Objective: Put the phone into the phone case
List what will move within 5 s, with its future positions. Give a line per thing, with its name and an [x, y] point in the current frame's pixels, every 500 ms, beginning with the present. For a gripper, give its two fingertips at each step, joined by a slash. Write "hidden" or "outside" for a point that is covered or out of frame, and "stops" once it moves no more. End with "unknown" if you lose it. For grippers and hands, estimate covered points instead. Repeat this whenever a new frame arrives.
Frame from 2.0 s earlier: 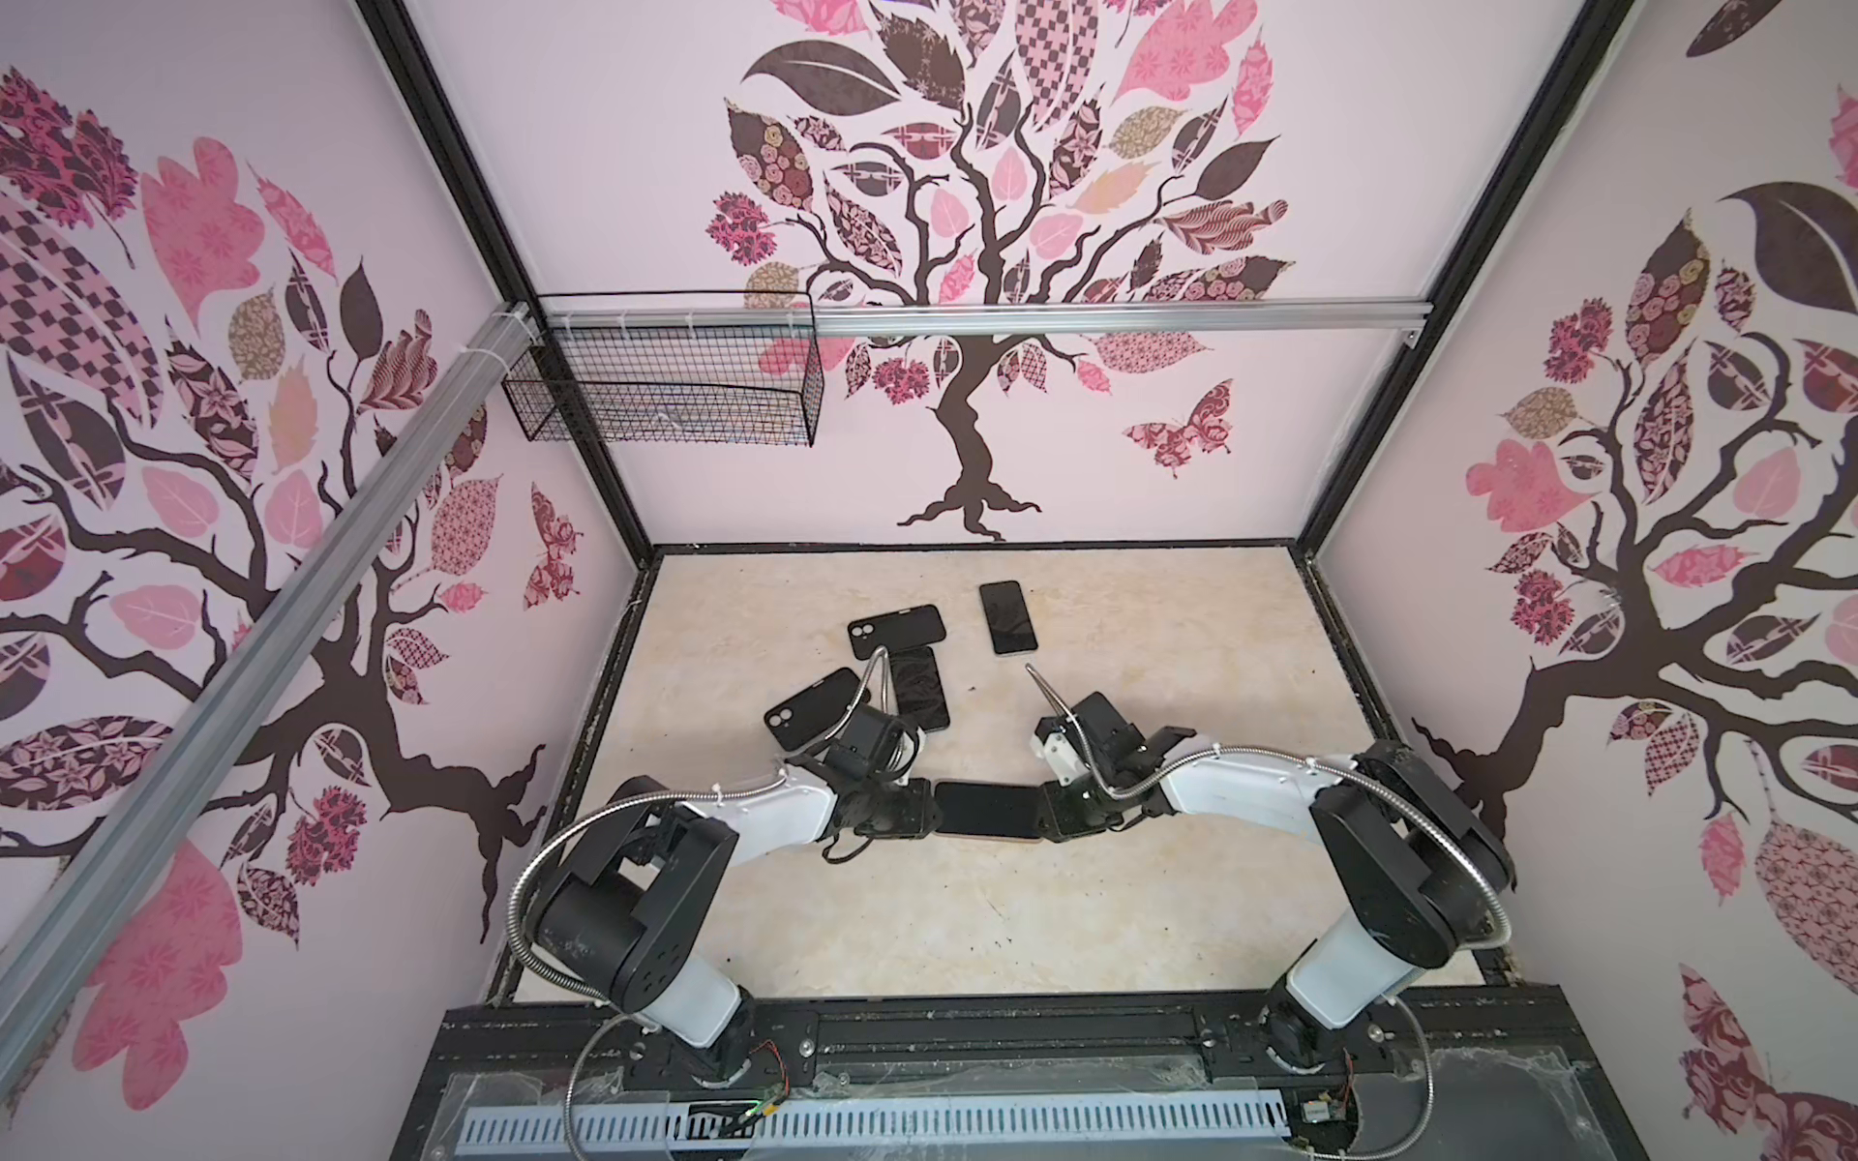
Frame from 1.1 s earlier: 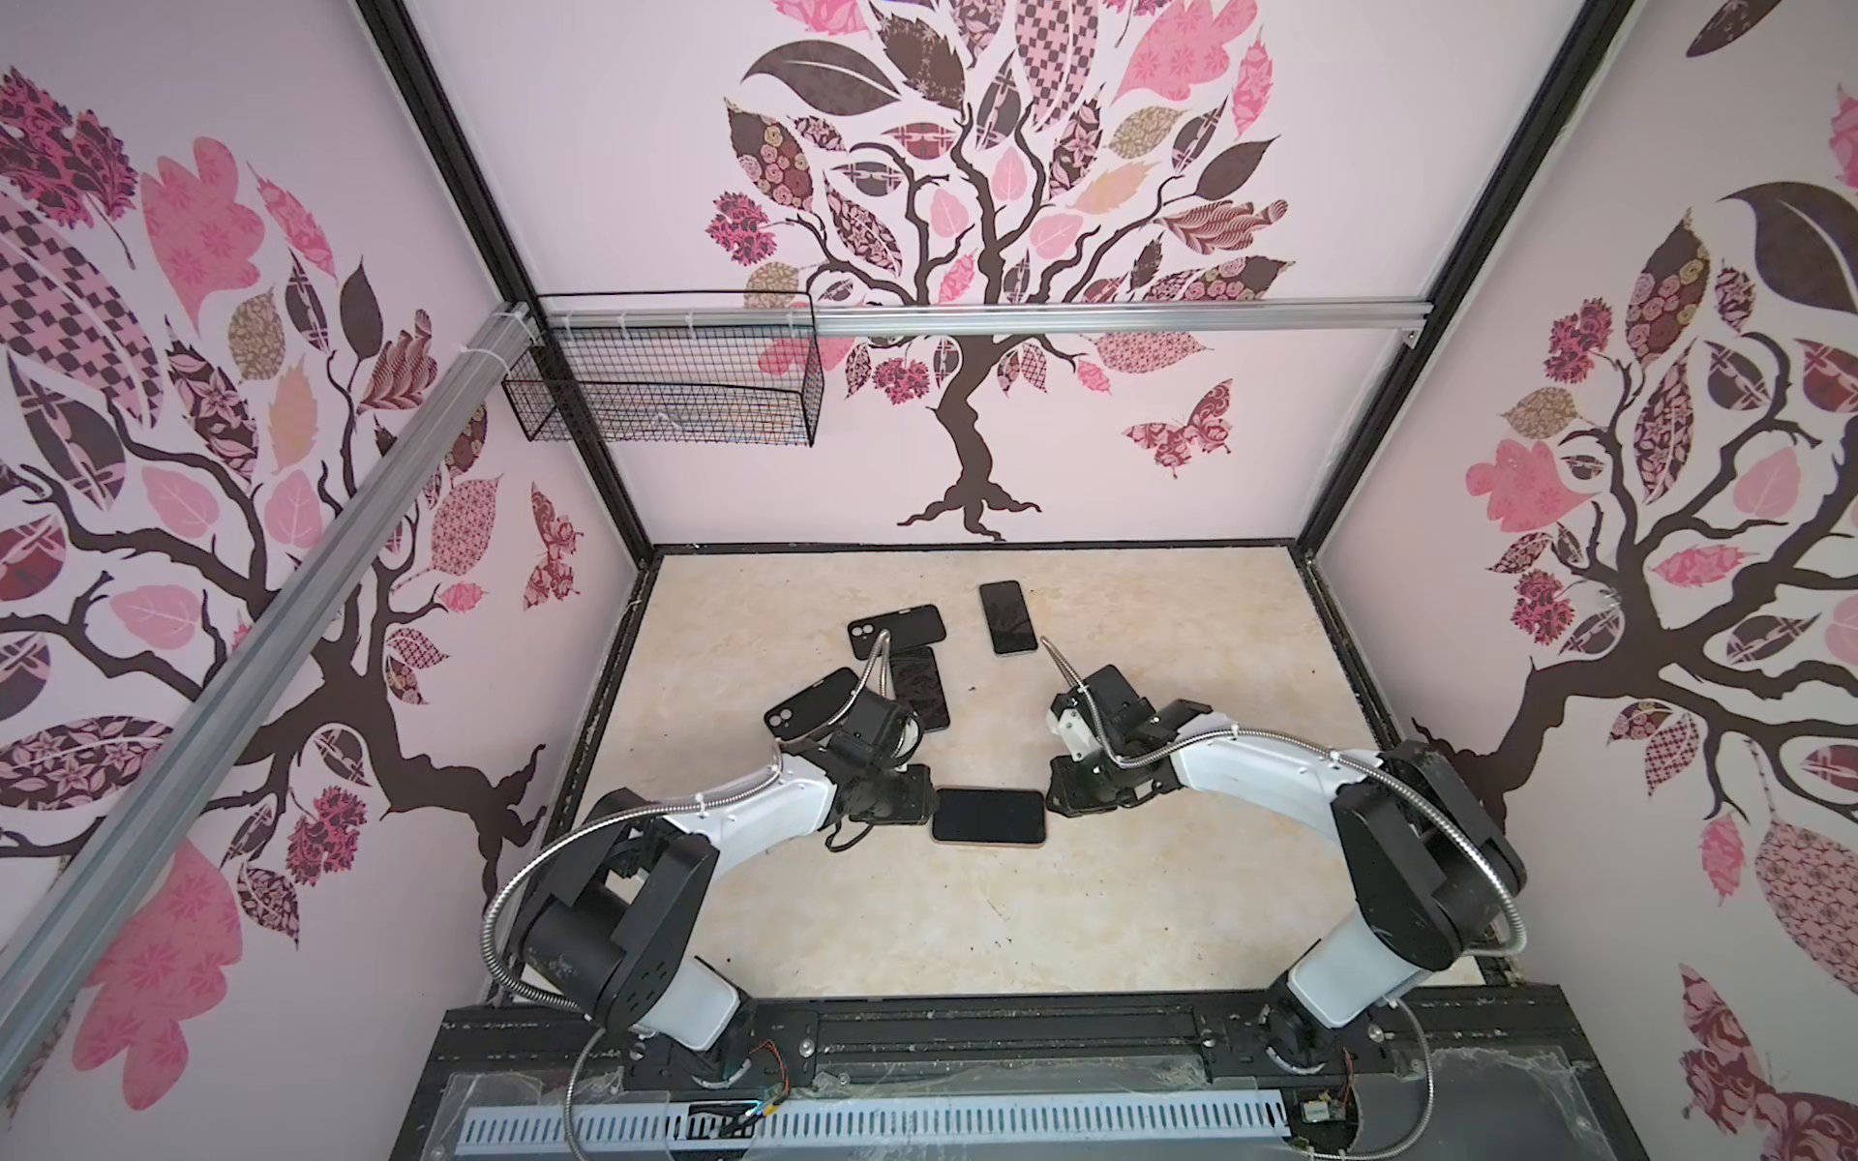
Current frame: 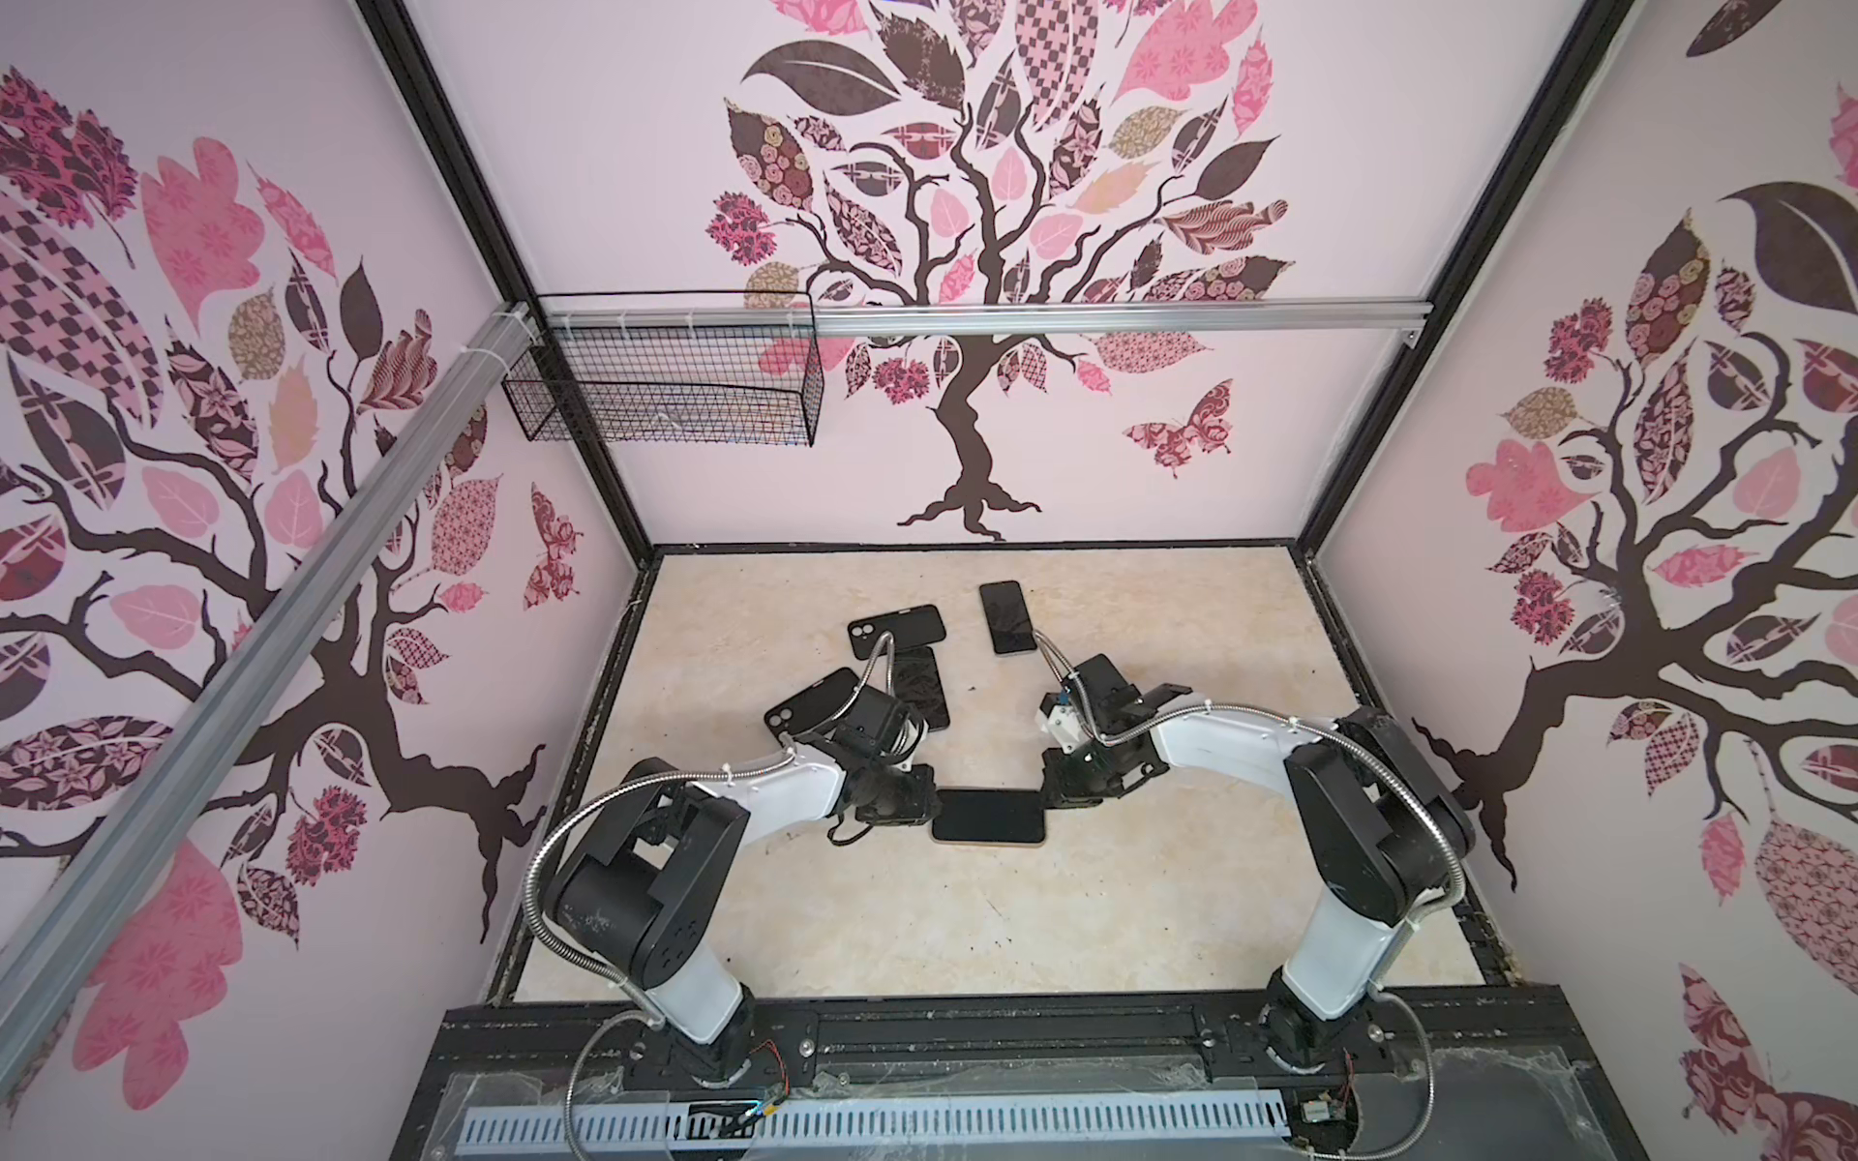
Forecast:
black phone in case: [987, 816] [987, 816] [987, 816] [987, 816] [987, 816] [987, 816] [987, 816] [987, 816] [985, 814] [1029, 748] [1091, 665]
left gripper: [935, 804]/[935, 792] [935, 801]/[935, 789] [935, 801]/[935, 789] [938, 801]/[938, 789] [930, 801]/[929, 788] [894, 799]/[891, 761] [856, 810]/[847, 767] [835, 817]/[823, 776] [828, 820]/[817, 778] [838, 816]/[828, 771] [851, 807]/[845, 757]
right gripper: [1045, 798]/[1045, 787] [1042, 795]/[1042, 784] [1039, 795]/[1039, 784] [1031, 807]/[1028, 795] [1025, 803]/[1021, 790] [1026, 834]/[1009, 796] [1011, 842]/[994, 797] [1006, 849]/[991, 796] [1003, 845]/[994, 791] [1031, 776]/[1050, 742] [1076, 685]/[1116, 672]

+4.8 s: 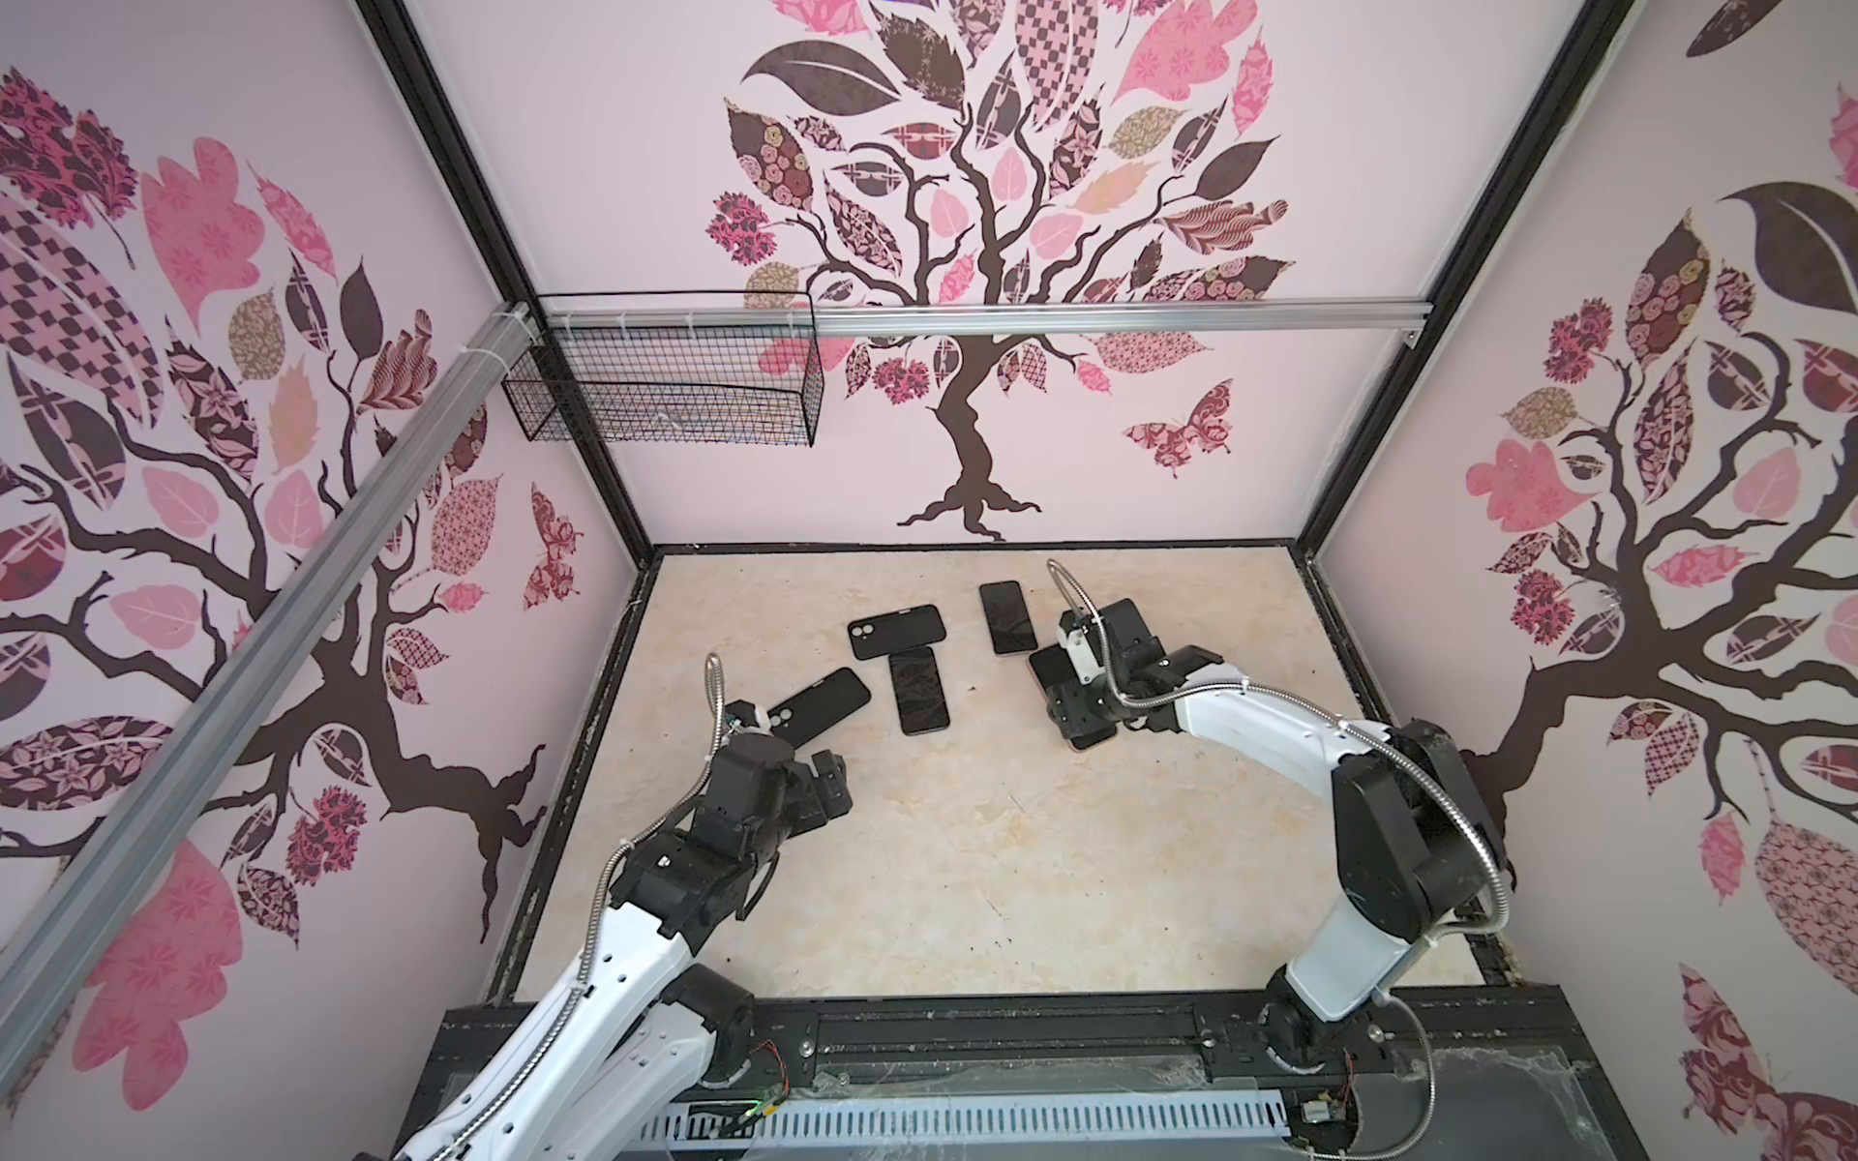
black phone in case: [1071, 694] [1121, 621] [1103, 615] stops
left gripper: [848, 810]/[842, 760] [856, 804]/[851, 752] [856, 816]/[854, 763] [853, 816]/[846, 763] [851, 814]/[838, 760] [838, 773]/[824, 730] [806, 747]/[800, 709] [785, 743]/[782, 713] [782, 739]/[775, 721] [787, 737]/[778, 723] [813, 726]/[804, 708]
right gripper: [1063, 720]/[1097, 700] [1097, 633]/[1144, 630] [1080, 621]/[1126, 618] [1077, 623]/[1128, 621] [1075, 627]/[1131, 627] [1100, 664]/[1123, 640] [1111, 716]/[1110, 674] [1108, 740]/[1105, 697] stops

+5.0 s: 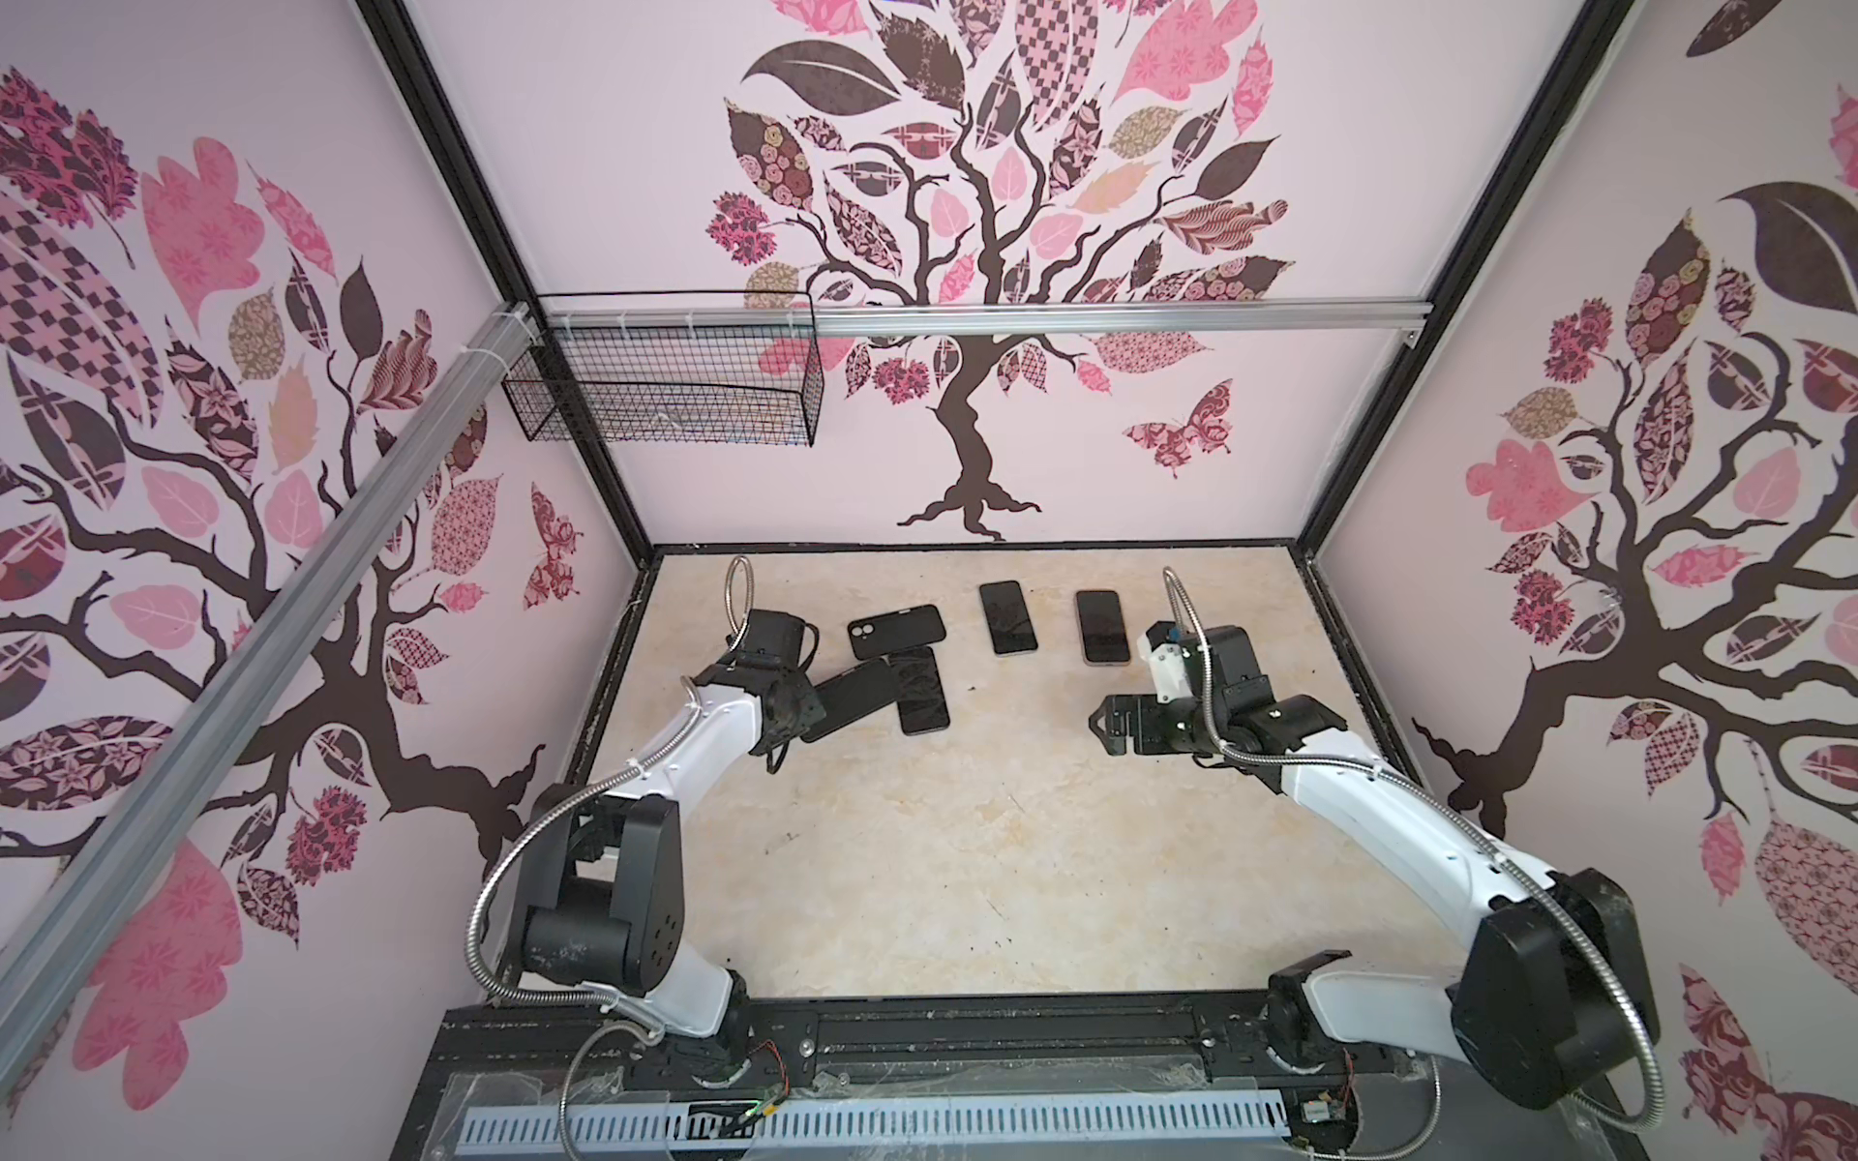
black phone case: [848, 697] [946, 758] [953, 796] [957, 827] stops
left gripper: [813, 726]/[804, 708] [906, 769]/[903, 752] [912, 806]/[911, 789] [917, 837]/[917, 816] [909, 825]/[907, 790] [864, 778]/[855, 733] [835, 771]/[820, 724] stops
right gripper: [1100, 749]/[1097, 705] [1109, 755]/[1106, 711] [1109, 756]/[1106, 713] [1108, 756]/[1106, 713] [1094, 752]/[1089, 708] [1014, 744]/[1003, 699] [934, 724]/[935, 685] [905, 716]/[938, 688] [892, 713]/[943, 694] [895, 712]/[944, 694] [918, 731]/[965, 710]

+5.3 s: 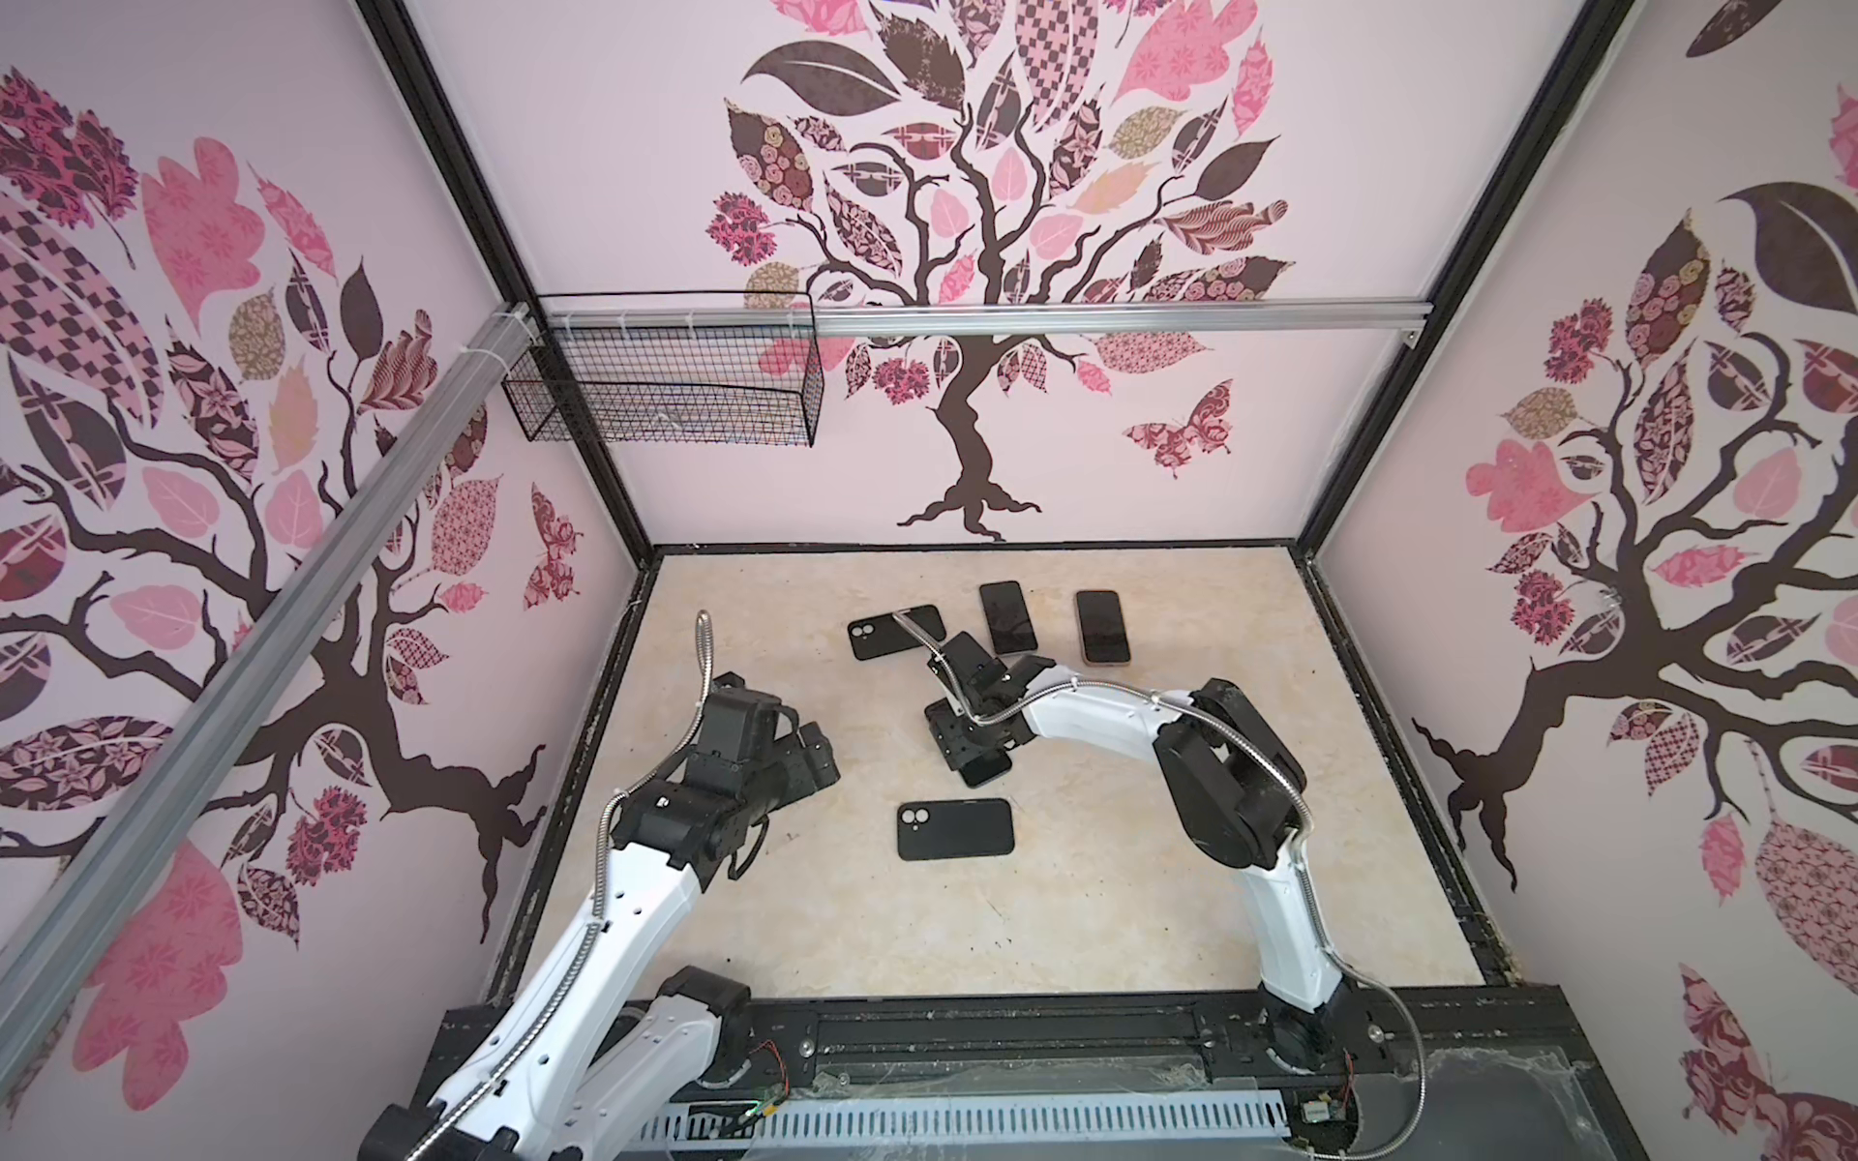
black smartphone: [967, 740] [981, 731] [986, 742] [987, 750] [981, 753] [978, 758] [977, 753] [966, 731] [951, 707] [948, 694] [945, 685]
left gripper: [836, 781]/[822, 731] [877, 766]/[868, 726] [915, 747]/[908, 722] [943, 733]/[936, 717] [949, 729]/[941, 713] [949, 727]/[945, 717] [946, 722]/[943, 713] [929, 709]/[927, 701] [910, 698]/[906, 689] [903, 691]/[897, 682] [899, 685]/[893, 676]
right gripper: [949, 758]/[993, 734] [964, 752]/[1007, 729] [973, 766]/[1016, 741] [977, 777]/[1020, 751] [972, 782]/[1015, 756] [970, 788]/[1015, 760] [998, 805]/[1015, 767] [1038, 811]/[1014, 770] [1026, 765]/[1015, 743] [1012, 733]/[1009, 720] [1005, 726]/[1003, 714]

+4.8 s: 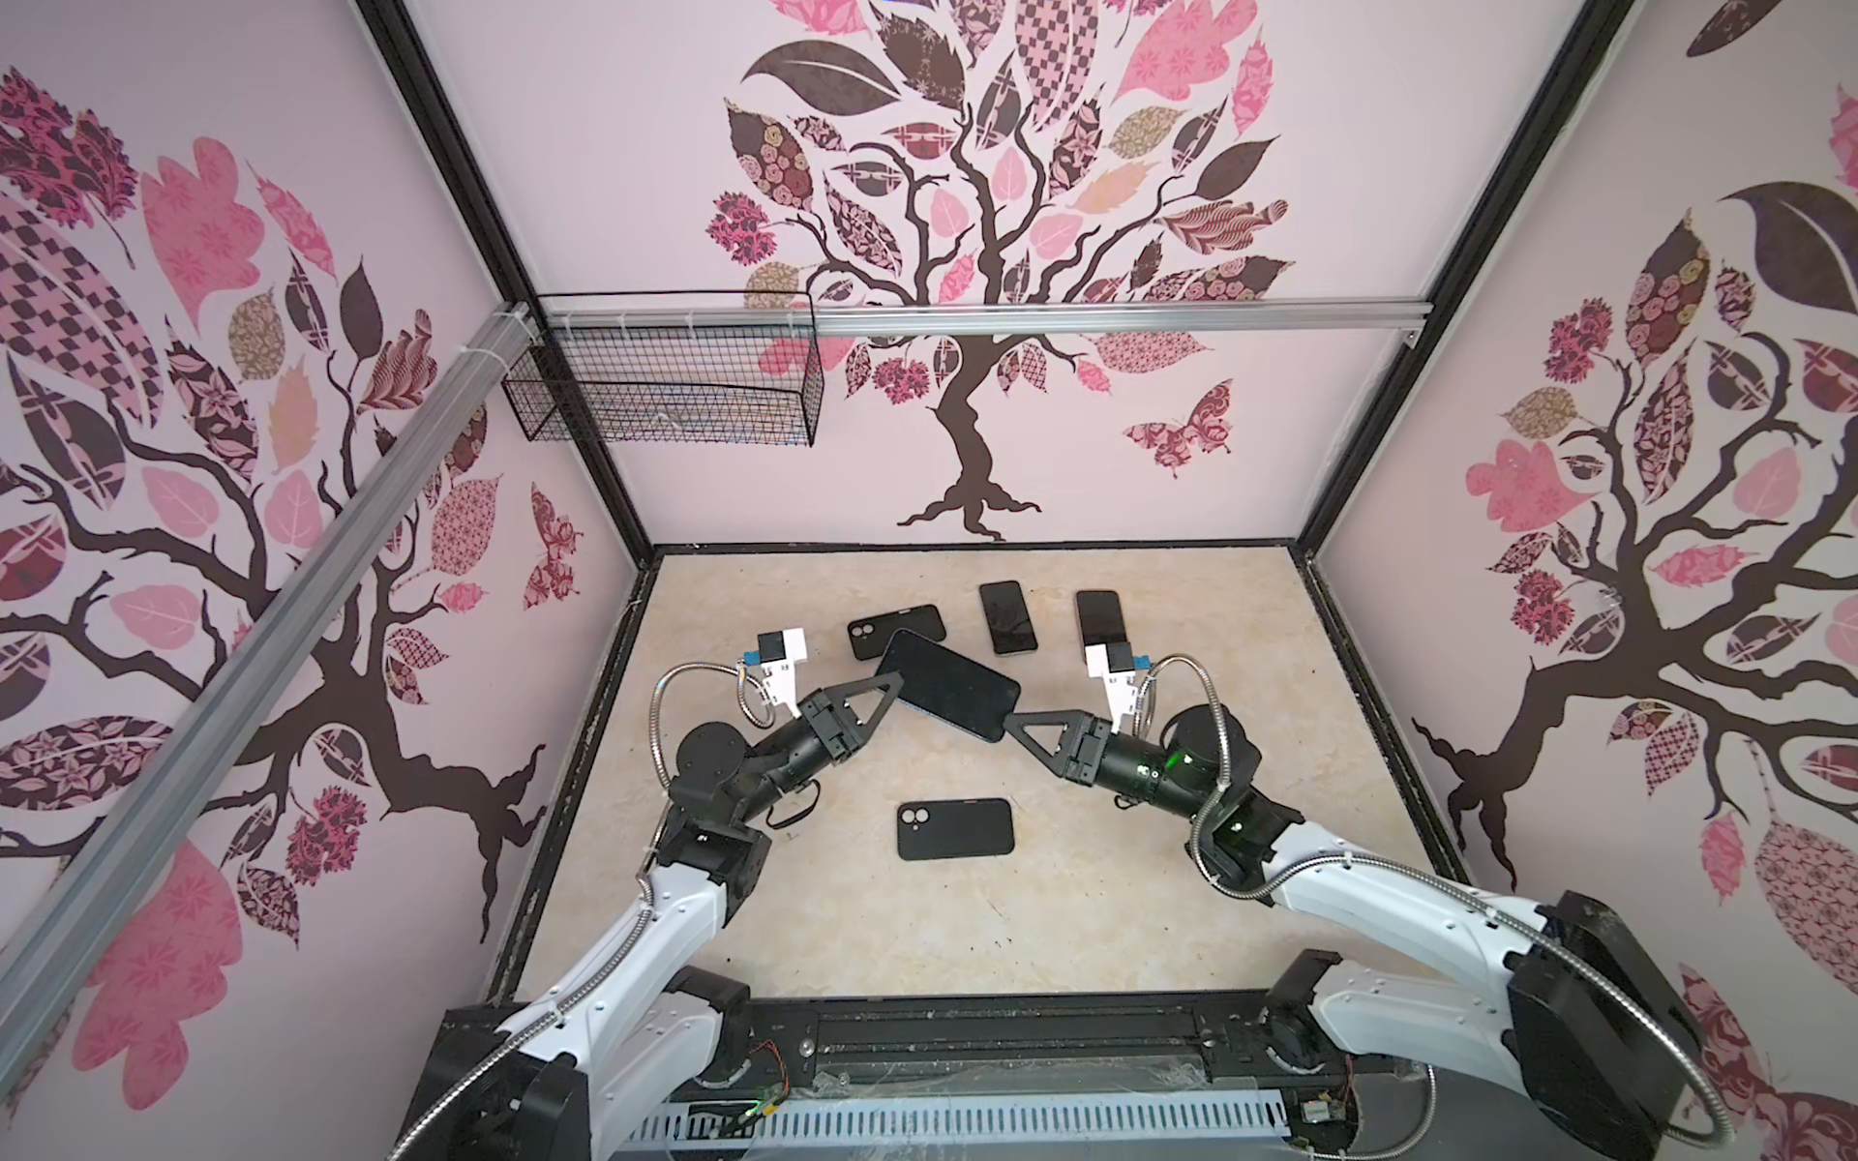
black smartphone: [946, 685] [943, 685] [938, 685] [965, 685] [999, 726] [988, 791] [965, 817] stops
left gripper: [900, 685]/[894, 676] [897, 685]/[891, 676] [891, 691]/[886, 679] [888, 726]/[883, 712] [864, 780]/[864, 760] [878, 808]/[876, 793] [893, 826]/[890, 814] stops
right gripper: [1010, 729]/[1007, 717] [999, 723]/[999, 711] [996, 720]/[996, 708] [1023, 717]/[1023, 703] [1047, 741]/[1047, 730] [1032, 792]/[1032, 780] [1012, 809]/[1012, 797] stops

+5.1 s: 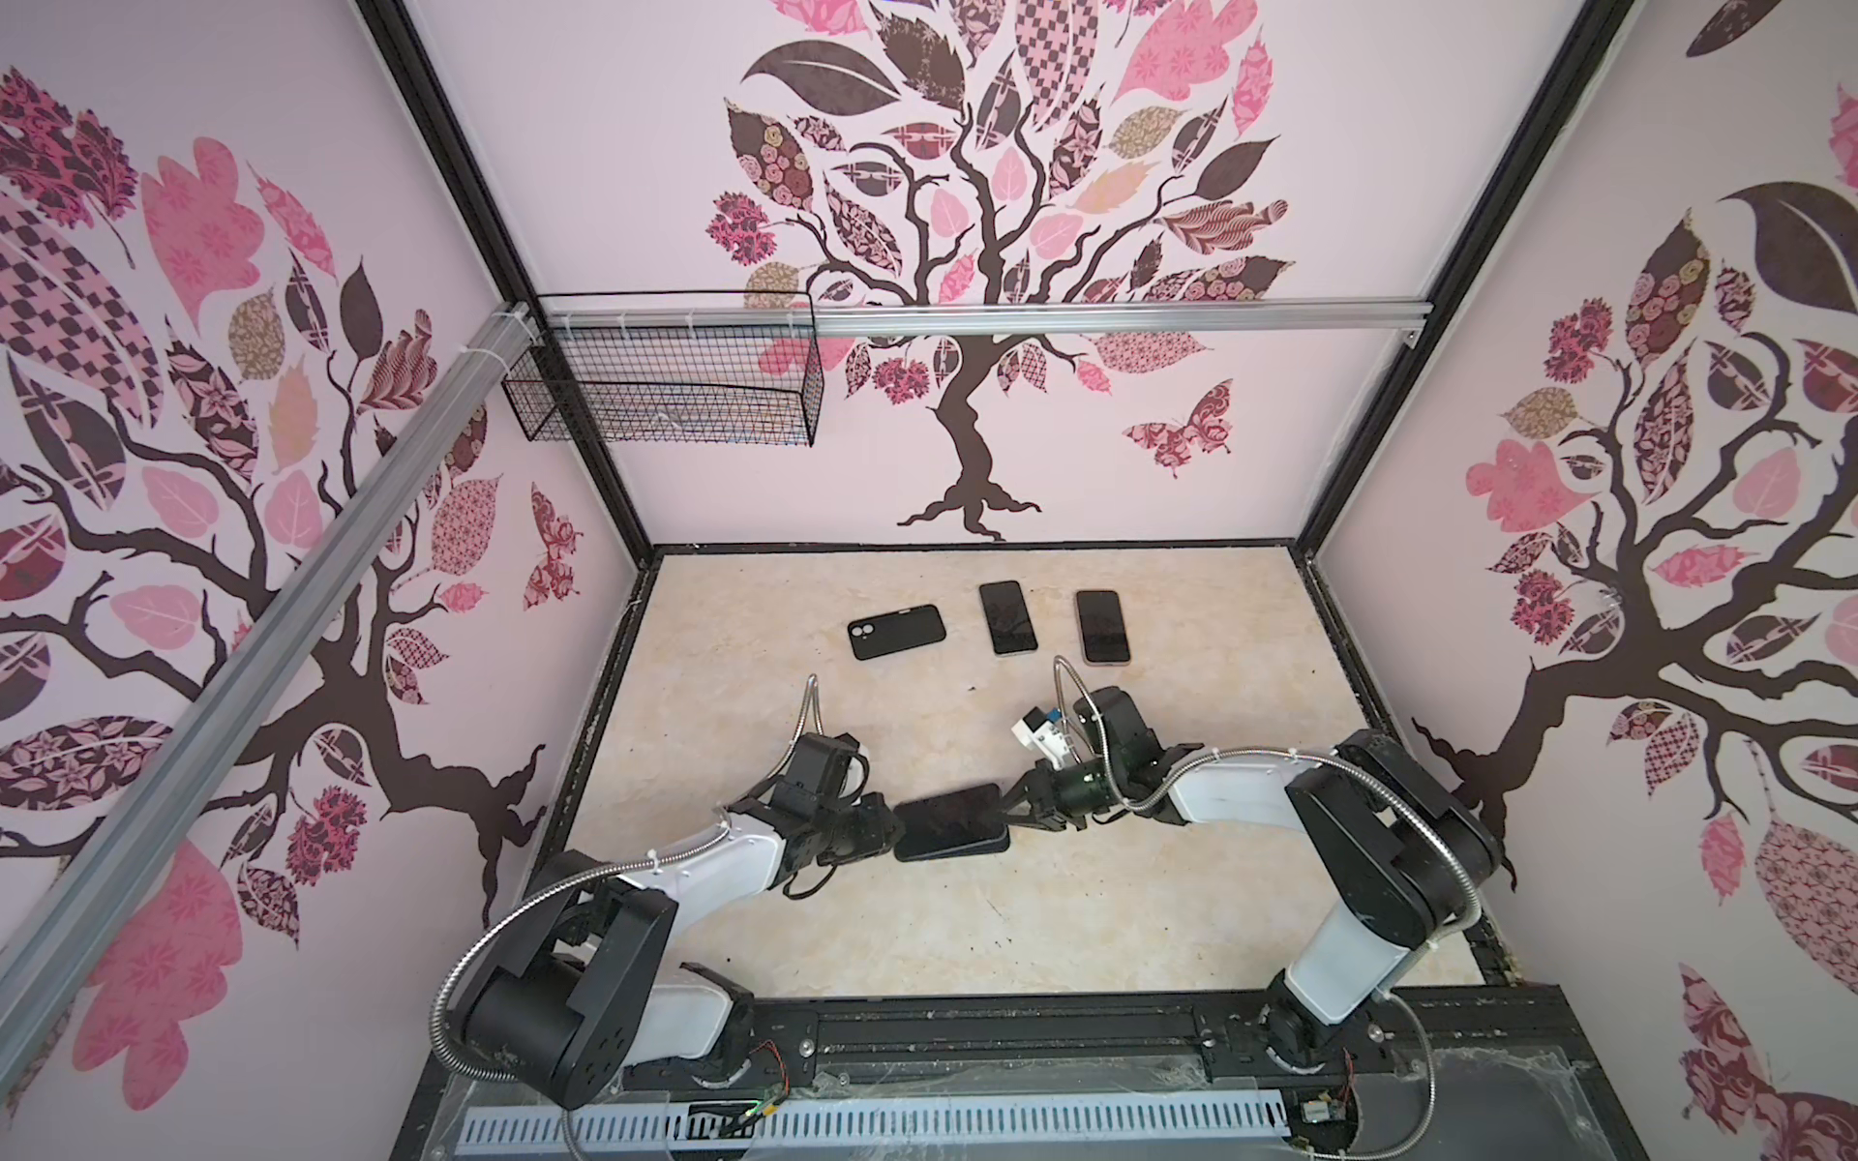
black phone case: [952, 827] [955, 833] [958, 830] [982, 828] stops
black smartphone: [952, 819] [955, 827] [958, 827] [982, 827] stops
left gripper: [900, 833]/[897, 821] [900, 833]/[897, 821] [906, 839]/[903, 827] [916, 839]/[913, 830] [922, 839]/[919, 830] [928, 846]/[925, 835] stops
right gripper: [999, 813]/[999, 801] [1007, 830]/[1004, 819] [1004, 819]/[1002, 807] [1021, 814]/[1019, 802] [1032, 813]/[1029, 801] [1043, 827]/[1040, 813] [1048, 835]/[1045, 820] stops

